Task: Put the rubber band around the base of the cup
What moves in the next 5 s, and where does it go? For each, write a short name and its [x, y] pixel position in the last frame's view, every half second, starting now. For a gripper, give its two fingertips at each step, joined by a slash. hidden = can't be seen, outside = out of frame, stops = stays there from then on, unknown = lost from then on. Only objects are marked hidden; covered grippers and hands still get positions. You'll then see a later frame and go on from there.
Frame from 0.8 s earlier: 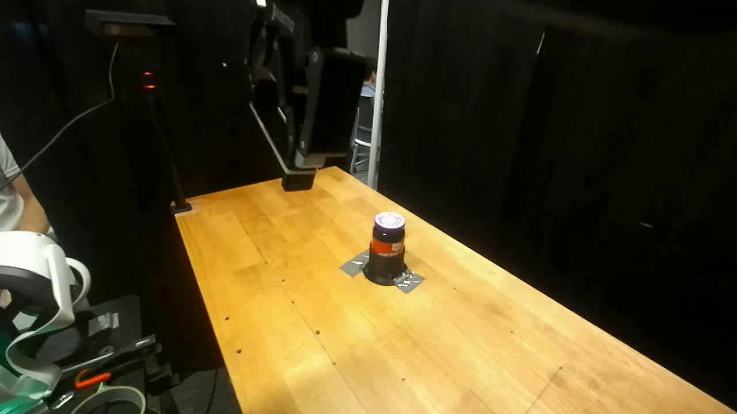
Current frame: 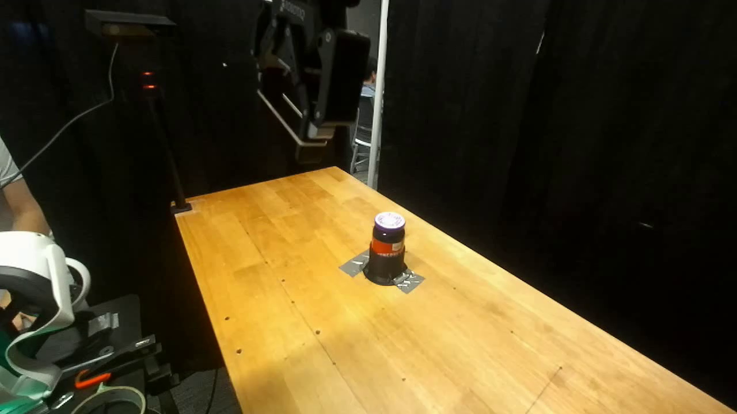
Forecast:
rubber band: [291, 118] [334, 152] [377, 186] [391, 207] [392, 214] [392, 220] [392, 224] [391, 227] [385, 232] stops
gripper: [307, 164]/[271, 119] [379, 165]/[345, 143] [403, 198]/[373, 181] [407, 218]/[378, 202] [409, 228]/[381, 211] [410, 237]/[383, 221] [408, 241]/[381, 224] [409, 245]/[381, 227] [401, 249]/[373, 231] [392, 258]/[365, 239] [379, 258]/[366, 248]

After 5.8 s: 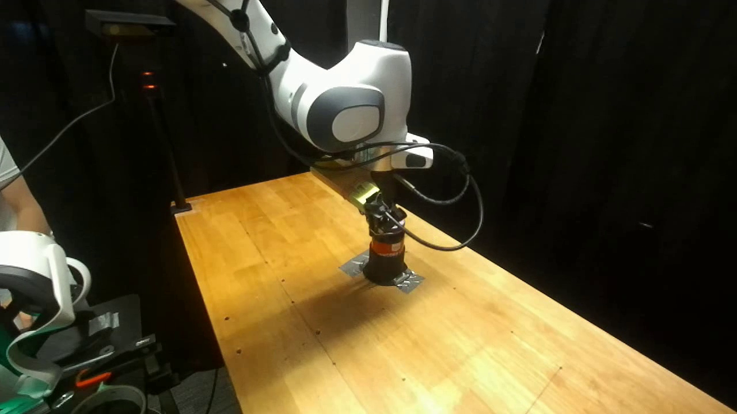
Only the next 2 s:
gripper: [378, 238]/[373, 234] [372, 240]/[367, 236] [372, 232]/[367, 228] [378, 222]/[374, 219] [378, 222]/[370, 216]

